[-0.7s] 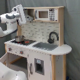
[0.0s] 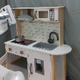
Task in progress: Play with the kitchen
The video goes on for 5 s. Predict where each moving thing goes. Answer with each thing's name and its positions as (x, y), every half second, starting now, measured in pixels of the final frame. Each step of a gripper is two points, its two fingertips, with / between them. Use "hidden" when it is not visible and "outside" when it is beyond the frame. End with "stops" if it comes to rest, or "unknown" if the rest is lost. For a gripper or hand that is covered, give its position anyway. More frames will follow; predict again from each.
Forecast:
gripper: (15, 9)/(18, 17) (12, 13)/(15, 20) (11, 17)/(14, 24) (9, 21)/(13, 28) (8, 25)/(12, 31) (5, 32)/(9, 38) (5, 39)/(10, 44) (7, 41)/(12, 46) (10, 44)/(14, 48) (12, 45)/(16, 50) (14, 47)/(18, 52)

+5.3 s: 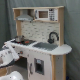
gripper: (15, 47)/(19, 53) (17, 48)/(21, 54) (18, 49)/(22, 54) (19, 49)/(23, 55) (20, 49)/(24, 55) (22, 52)/(22, 52) stops

